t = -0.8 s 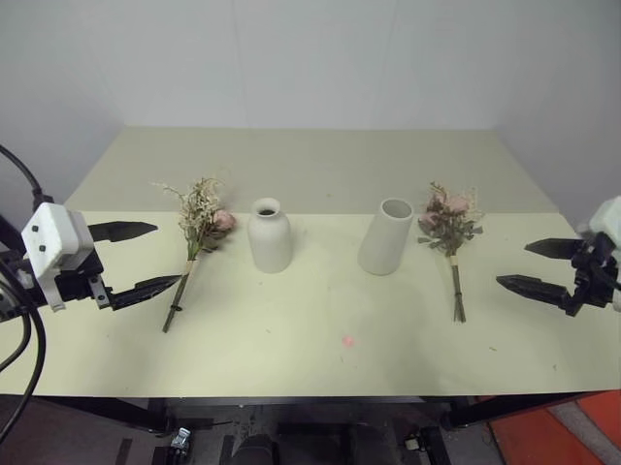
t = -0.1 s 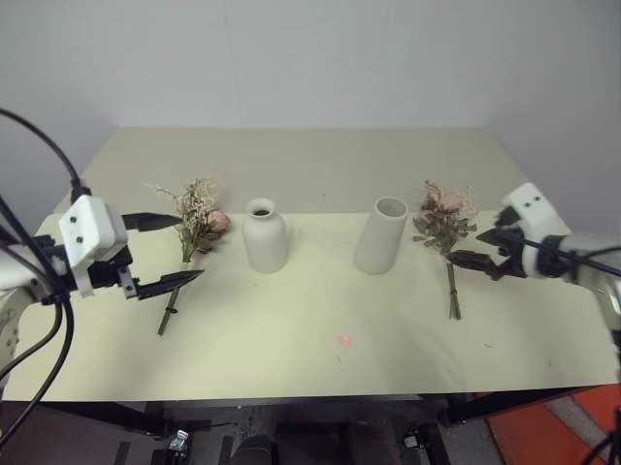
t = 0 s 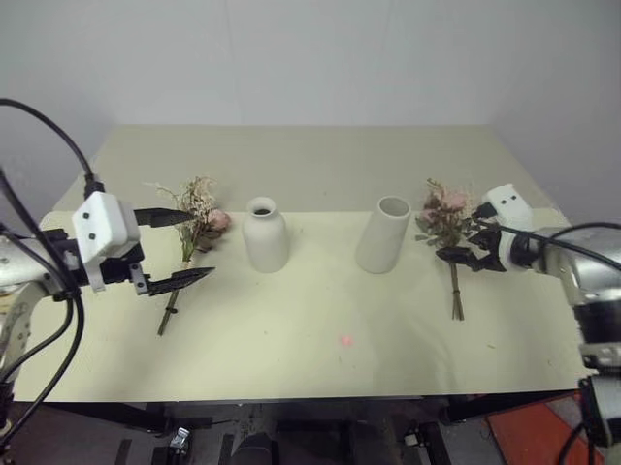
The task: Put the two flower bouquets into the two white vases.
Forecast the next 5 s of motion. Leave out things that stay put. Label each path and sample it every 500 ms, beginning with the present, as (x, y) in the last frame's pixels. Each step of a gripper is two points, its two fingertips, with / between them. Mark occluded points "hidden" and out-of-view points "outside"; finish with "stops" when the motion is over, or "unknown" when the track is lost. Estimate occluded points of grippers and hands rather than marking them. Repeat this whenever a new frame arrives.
pink rose bouquet with cream sprigs: (449, 235) (461, 169) (473, 103) (469, 54) (441, 68) (390, 132) (381, 149) (385, 150) stops
pink rose bouquet with daisies: (193, 239) (193, 239) (193, 239) (193, 239) (193, 239) (193, 239) (193, 239) (193, 239) (200, 209) (196, 128) (192, 46)
left gripper: (195, 216)/(215, 268) (200, 220)/(220, 271) (205, 224)/(224, 274) (209, 227)/(227, 276) (210, 228)/(228, 277) (184, 219)/(212, 254) (182, 232)/(204, 254) (189, 252)/(198, 262) (196, 231)/(200, 234) (207, 150)/(211, 151) (217, 70)/(222, 68)
right gripper: (467, 239)/(436, 253) (469, 179)/(446, 188) (472, 120)/(457, 123) (459, 76)/(452, 75) (426, 110)/(419, 109) (411, 154)/(386, 168) (423, 189)/(398, 215) (441, 221)/(421, 258) (447, 237)/(428, 278) stops

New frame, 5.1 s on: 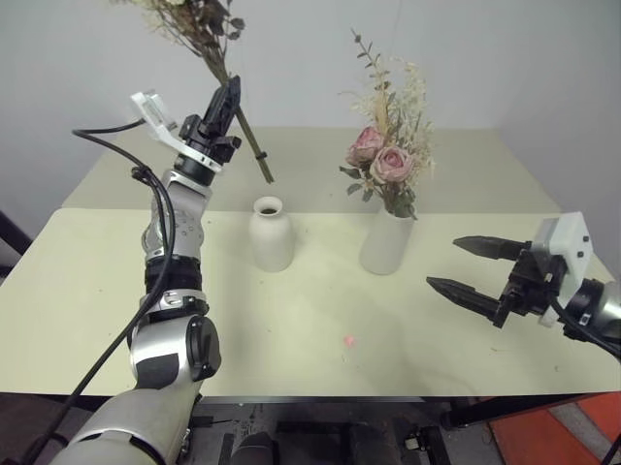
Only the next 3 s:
pink rose bouquet with daisies: (212, 53) (222, 69) (243, 97) (262, 119) (275, 138) stops
left gripper: (233, 78)/(239, 77) (244, 109)/(251, 107) (244, 138)/(257, 145) (234, 161)/(256, 182) (207, 188)/(234, 222) (174, 195)/(203, 233) (156, 198)/(185, 237)
right gripper: (453, 241)/(426, 279) (455, 244)/(428, 281) (456, 244)/(428, 280) (457, 242)/(429, 278) (464, 243)/(436, 279) (490, 245)/(463, 281) (509, 246)/(481, 283)

